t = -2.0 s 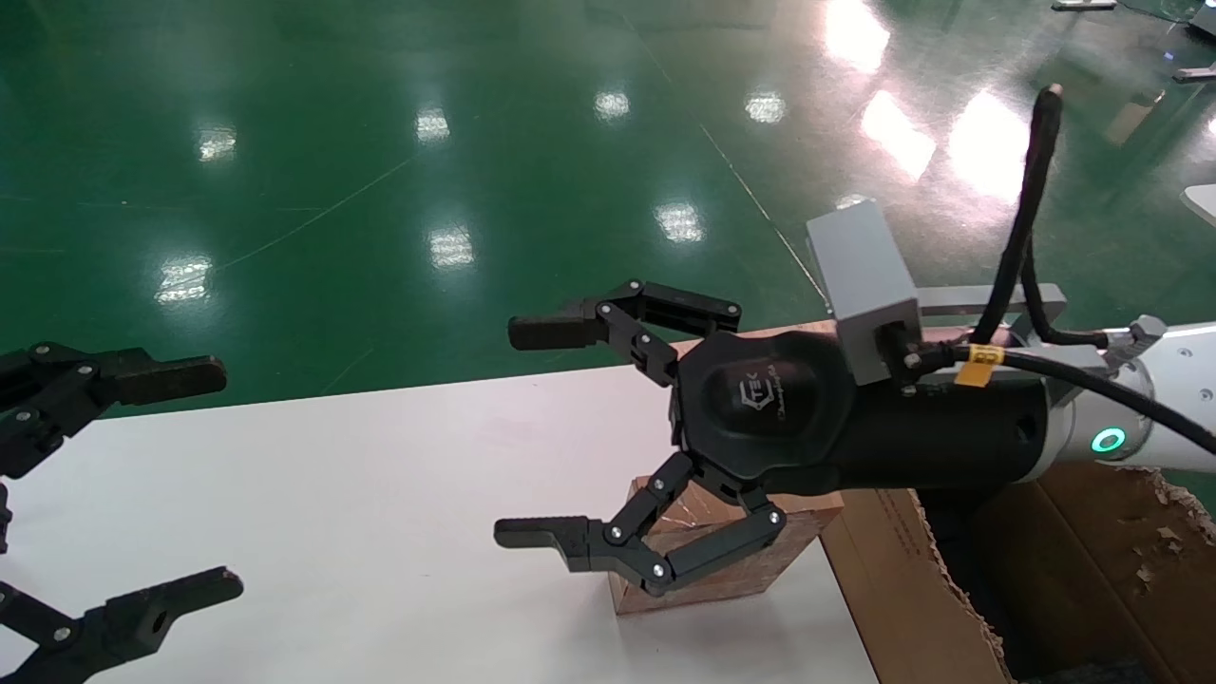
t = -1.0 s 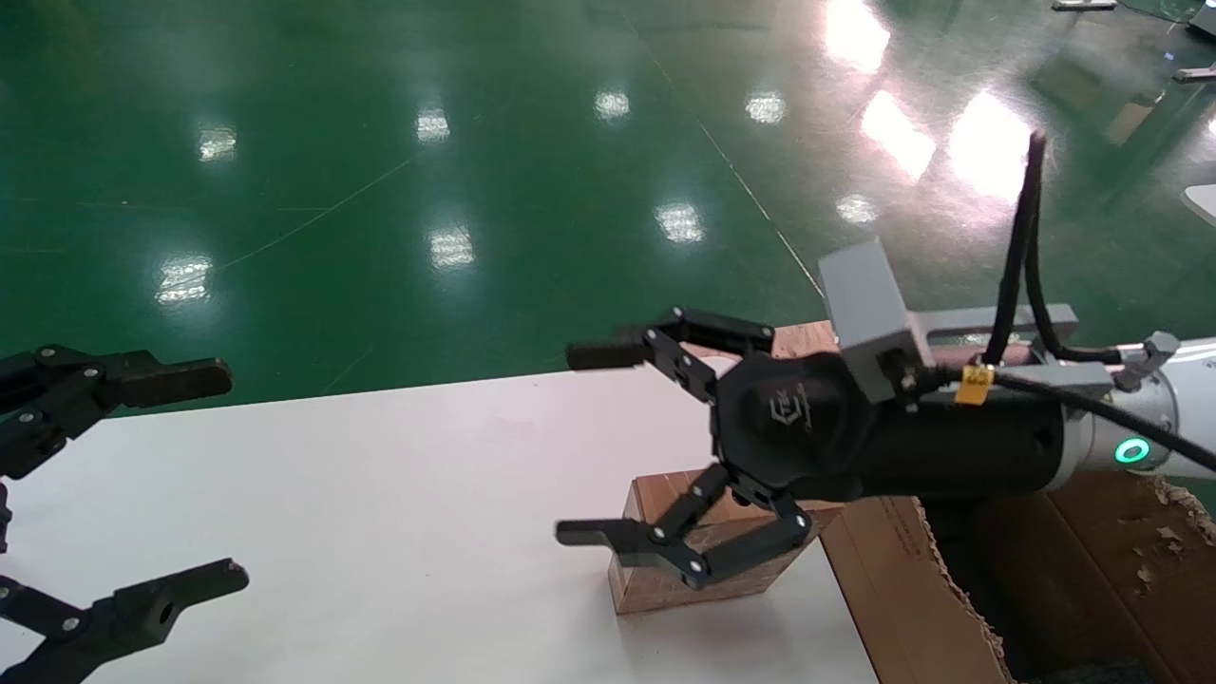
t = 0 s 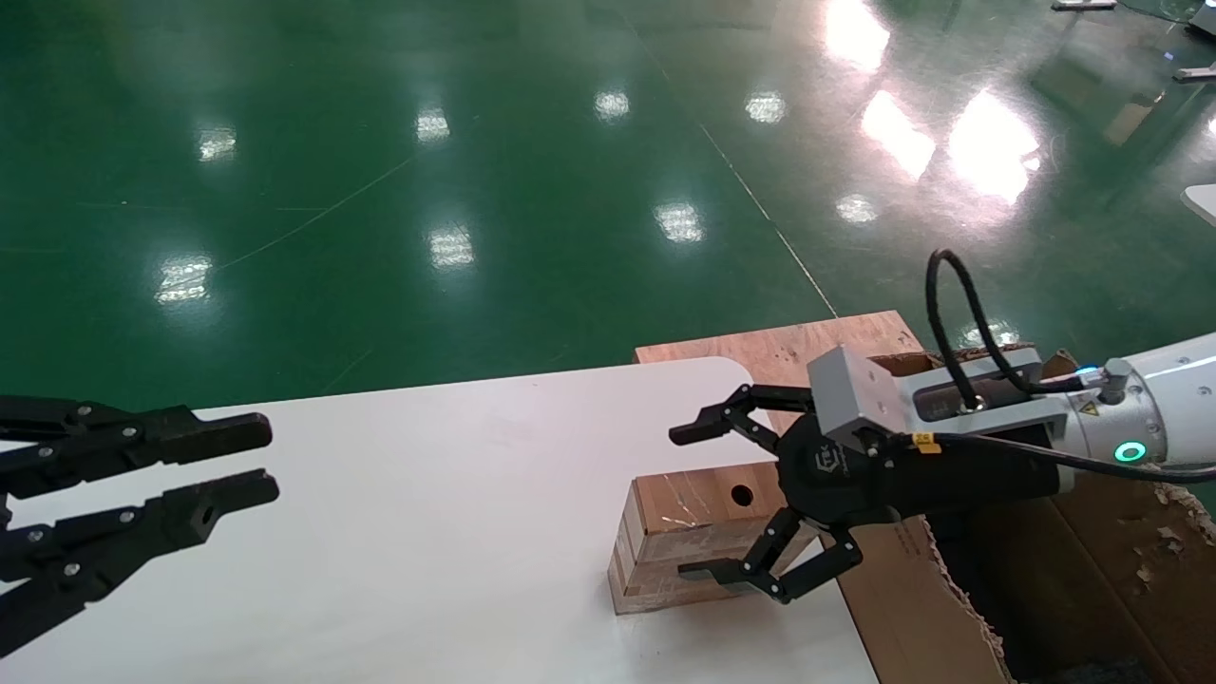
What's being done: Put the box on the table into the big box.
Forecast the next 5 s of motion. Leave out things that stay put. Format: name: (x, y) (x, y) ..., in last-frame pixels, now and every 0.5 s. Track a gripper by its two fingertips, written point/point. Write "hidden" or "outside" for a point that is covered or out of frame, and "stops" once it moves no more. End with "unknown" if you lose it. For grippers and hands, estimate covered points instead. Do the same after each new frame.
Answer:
small brown cardboard box with a hole: (716, 538) (716, 538) (716, 537) (716, 537) (716, 539) (716, 538) (716, 538) (716, 538) (713, 523) (695, 427) (867, 353)
robot's left gripper: (147, 499)/(144, 436) (151, 473)/(150, 459) (151, 470)/(150, 461) (151, 470)/(150, 461) (151, 470)/(150, 461) (151, 470)/(150, 461) (150, 472)/(150, 459) (148, 495)/(144, 439) (129, 539)/(124, 408) (109, 569)/(103, 392) (104, 575)/(99, 389)
robot's right gripper: (679, 563)/(670, 456) (705, 581)/(692, 478) (718, 569)/(705, 472) (710, 554)/(698, 457) (712, 556)/(700, 461) (712, 558)/(699, 466) (712, 558)/(699, 466) (707, 554)/(696, 473) (697, 540)/(691, 489) (677, 457)/(677, 417) (866, 236)/(879, 190)

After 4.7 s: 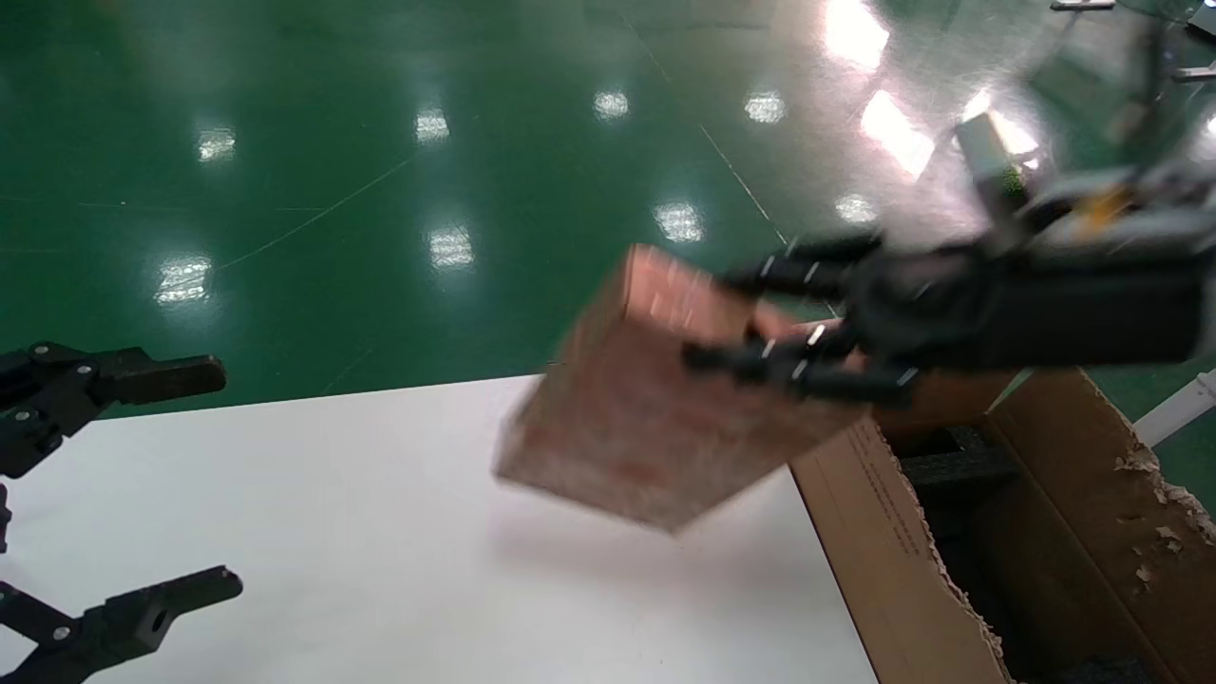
small brown cardboard box with a hole: (688, 389) (986, 328) (1116, 375) (1135, 474) (1147, 534) (1143, 549) (1132, 548) (1119, 558) (1110, 558) (1103, 564) (1067, 579)
robot's right gripper: (708, 359)/(711, 317) (1015, 222)/(1039, 179) (1186, 323)/outside (1189, 398)/outside outside outside outside (1202, 489)/outside (1172, 489)/(1206, 481) (1157, 505)/(1189, 497) (1142, 512)/(1174, 503)

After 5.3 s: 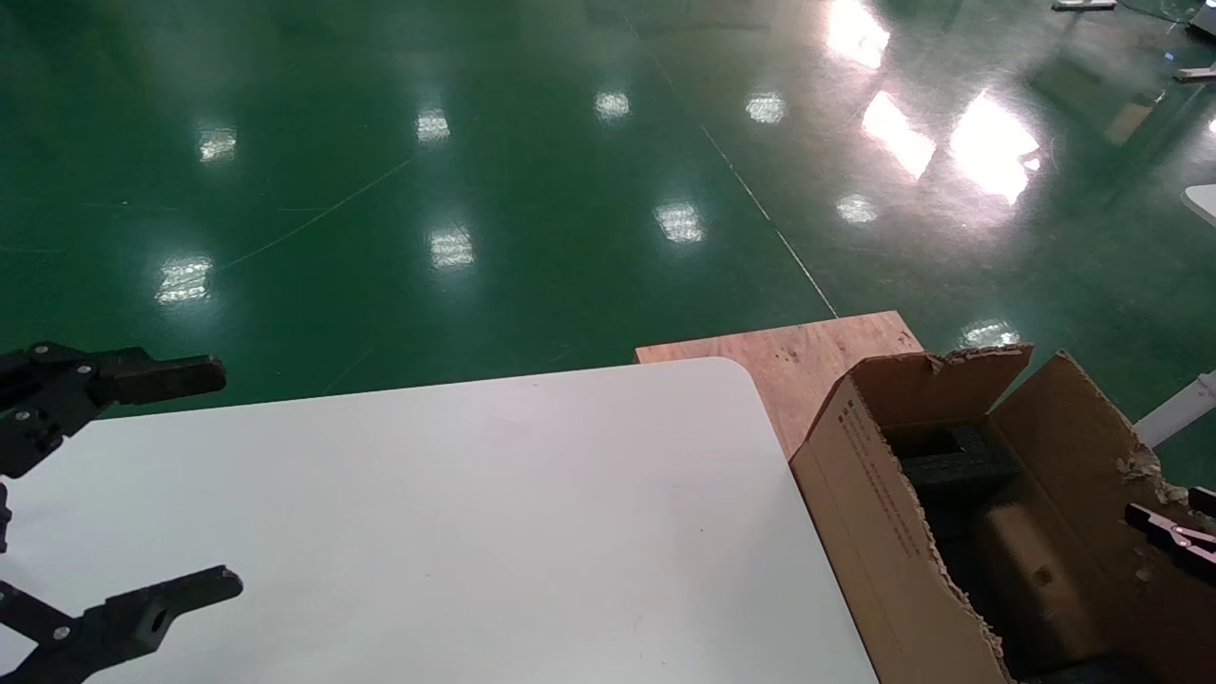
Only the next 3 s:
robot's right gripper: (1140, 515)/(1180, 504) (1079, 460)/(1134, 433) (924, 368)/(979, 310) (900, 359)/(954, 295) (867, 332)/(910, 250) (736, 350)/(758, 248) (587, 427)/(595, 300)

